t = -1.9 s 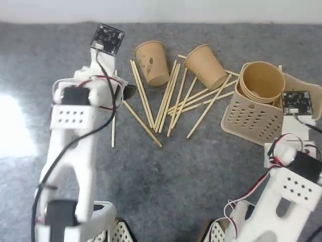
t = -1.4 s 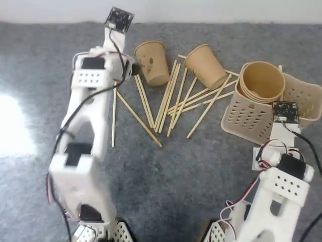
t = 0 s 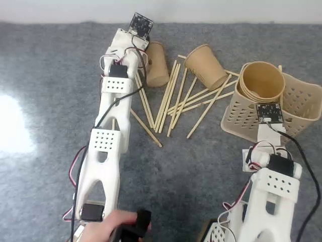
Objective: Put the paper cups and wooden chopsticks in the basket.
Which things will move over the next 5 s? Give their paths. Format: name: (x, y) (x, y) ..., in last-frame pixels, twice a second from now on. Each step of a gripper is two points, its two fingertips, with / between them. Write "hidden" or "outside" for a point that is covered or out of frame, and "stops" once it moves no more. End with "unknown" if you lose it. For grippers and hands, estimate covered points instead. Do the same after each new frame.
brown paper cup: (154, 64) (164, 81) (168, 87) stops
wooden chopstick: (165, 95) (181, 104) (187, 108) stops
wooden chopstick: (167, 98) (184, 105) (191, 108) stops
wooden chopstick: (170, 98) (187, 106) (194, 108) stops
wooden chopstick: (177, 102) (191, 108) (197, 110) stops
wooden chopstick: (187, 96) (197, 100) (202, 101) stops
left gripper: (130, 56)/(149, 50) (127, 65)/(149, 67) (119, 60)/(143, 64) (112, 54)/(133, 63) (121, 61)/(139, 76) (125, 62)/(144, 75) (115, 53)/(136, 65) (145, 71)/(168, 87) (156, 82)/(178, 97) (158, 88)/(180, 100) (158, 96)/(177, 105)

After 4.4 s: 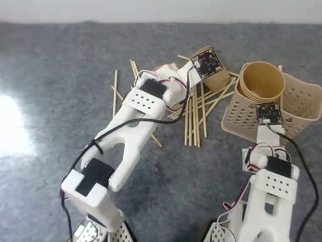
brown paper cup: (169, 87) (169, 88) (165, 85) (161, 81) (165, 80) (164, 80) (163, 80) (162, 81) (160, 81) (161, 81) (165, 81)
left gripper: (158, 87)/(180, 100) (158, 93)/(177, 102) (157, 105)/(174, 115) (156, 116)/(172, 128) (147, 99)/(169, 115) (153, 85)/(176, 95) (155, 89)/(177, 96) (156, 95)/(177, 102) (156, 91)/(178, 100) (155, 87)/(177, 92) (158, 92)/(178, 95)

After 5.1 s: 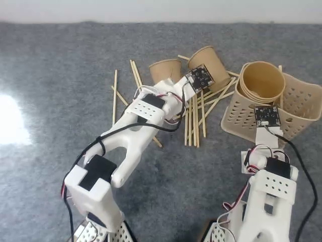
brown paper cup: (167, 82) (169, 88) (169, 91) (166, 92) (166, 92) (166, 92) (166, 92) (166, 92) (166, 92) (163, 93) (160, 94)
left gripper: (159, 94)/(178, 96) (157, 104)/(175, 109) (154, 110)/(172, 118) (135, 109)/(156, 119) (84, 110)/(107, 116) (74, 126)/(98, 127) (77, 133)/(101, 134) stops
right gripper: (258, 146)/(271, 147) (258, 146)/(271, 147) (258, 146)/(271, 147) (259, 145)/(271, 146) (252, 139)/(266, 138) (226, 117)/(241, 113) (201, 92)/(217, 86) (189, 88)/(203, 83) (177, 85)/(190, 80) (175, 86)/(183, 83) (175, 88)/(179, 86)

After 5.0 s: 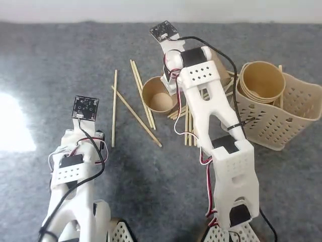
brown paper cup: (160, 94) (168, 87) (227, 76) (265, 79) (268, 83) (269, 82) (270, 82) (266, 81) (262, 81) stops
left gripper: (78, 131)/(102, 132) (78, 131)/(102, 132) (78, 131)/(102, 132) (78, 132)/(102, 133) (79, 132)/(102, 133) (80, 132)/(103, 133) (81, 132)/(104, 134) (81, 133)/(104, 134) (83, 130)/(106, 132) (86, 125)/(110, 128) (93, 114)/(117, 119)
right gripper: (175, 88)/(179, 86) (186, 81)/(190, 80) (248, 71)/(253, 70) (286, 75)/(291, 75) (286, 81)/(291, 81) (287, 80)/(293, 80) (288, 79)/(296, 79) (288, 74)/(300, 74) (278, 89)/(293, 89) (263, 120)/(279, 119) (253, 138)/(268, 137)

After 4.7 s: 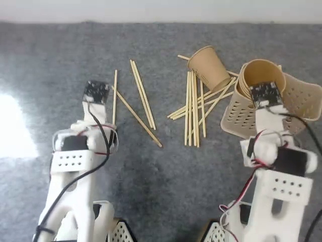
wooden chopstick: (115, 108) (115, 108) (115, 108) (115, 108) (115, 108) (117, 111) (124, 89) (142, 83) (164, 92) (172, 95) (167, 103)
left gripper: (87, 124)/(112, 127) (97, 108)/(121, 113) (101, 97)/(121, 100) (102, 101)/(121, 103) (110, 106)/(121, 108) (115, 109)/(119, 110) (121, 89)/(125, 90) (139, 83)/(144, 85) (157, 96)/(165, 99) (168, 95)/(176, 99) (162, 105)/(169, 107)
right gripper: (258, 132)/(273, 131) (250, 142)/(265, 141) (249, 144)/(263, 143) (249, 144)/(263, 143) (249, 144)/(263, 143) (249, 144)/(263, 143) (249, 144)/(263, 143) (246, 149)/(260, 148) (276, 160)/(289, 162) (300, 170)/(312, 177) (313, 155)/(321, 162)

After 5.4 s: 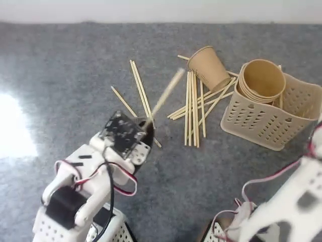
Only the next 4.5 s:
brown paper cup: (263, 81) (263, 81) (259, 85) (253, 86) (249, 82) (244, 79) (241, 77) stops
brown paper cup: (209, 69) (209, 69) (209, 69) (208, 67) (207, 65) (205, 63) stops
stack of paper cups: (260, 85) (260, 85) (256, 89) (251, 90) (246, 86) (242, 83) (239, 81) stops
beige plastic basket: (270, 107) (270, 107) (268, 109) (264, 108) (259, 105) (254, 102) (251, 101) stops
wooden chopstick: (152, 114) (139, 105) (134, 104) (136, 103) (137, 101) (138, 99) (142, 91) (154, 90) (168, 87) (174, 57)
wooden chopstick: (203, 101) (203, 101) (203, 101) (201, 101) (199, 101) (197, 100) stops
wooden chopstick: (281, 96) (281, 96) (278, 99) (273, 100) (268, 97) (263, 94) (260, 92) stops
left gripper: (147, 117)/(152, 120) (135, 108)/(141, 110) (130, 105)/(136, 107) (132, 105)/(138, 106) (133, 102)/(139, 103) (135, 99)/(141, 100) (140, 87)/(146, 89) (152, 85)/(158, 88) (166, 84)/(172, 88) (171, 54)/(180, 56)
right gripper: outside (309, 107)/(321, 112) (304, 111)/(316, 116) (297, 112)/(309, 117) (290, 110)/(301, 114) (283, 108)/(294, 112) (279, 104)/(291, 108) (285, 102)/(300, 107) (296, 105)/(313, 110) outside

